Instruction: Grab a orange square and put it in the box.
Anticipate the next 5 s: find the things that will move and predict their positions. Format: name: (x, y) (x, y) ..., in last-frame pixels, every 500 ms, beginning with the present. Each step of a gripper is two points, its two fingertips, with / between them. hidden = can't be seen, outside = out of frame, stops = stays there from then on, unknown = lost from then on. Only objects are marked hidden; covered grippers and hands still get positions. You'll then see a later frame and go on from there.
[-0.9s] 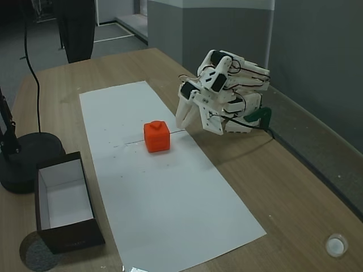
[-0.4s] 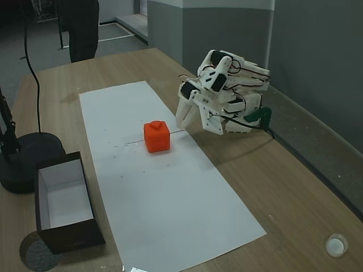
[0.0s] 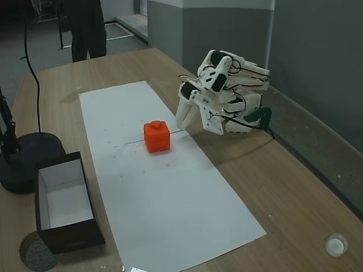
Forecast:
orange cube: (157, 137) (157, 137) (157, 137) (157, 137) (157, 138) (145, 113) (108, 146) (74, 148) (65, 158) (60, 173) (56, 188)
white robot gripper: (178, 126)/(181, 129) (168, 123)/(172, 126) (150, 101)/(174, 120) (148, 117)/(170, 127) (146, 134)/(165, 133) (133, 111)/(153, 112) (92, 145)/(118, 144) (59, 146)/(84, 146) (67, 118)/(85, 119) (86, 86)/(95, 87) (104, 53)/(105, 56)

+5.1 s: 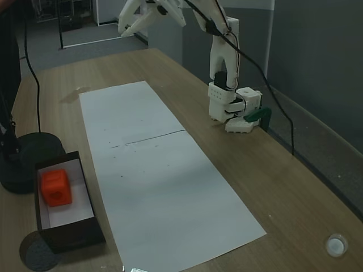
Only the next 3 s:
white robot gripper: (120, 33)/(122, 37) (184, 12)/(184, 15) (204, 27)/(203, 31) (191, 43)/(191, 47) (161, 92)/(161, 97) (172, 115)/(174, 118) (179, 128)/(182, 130)

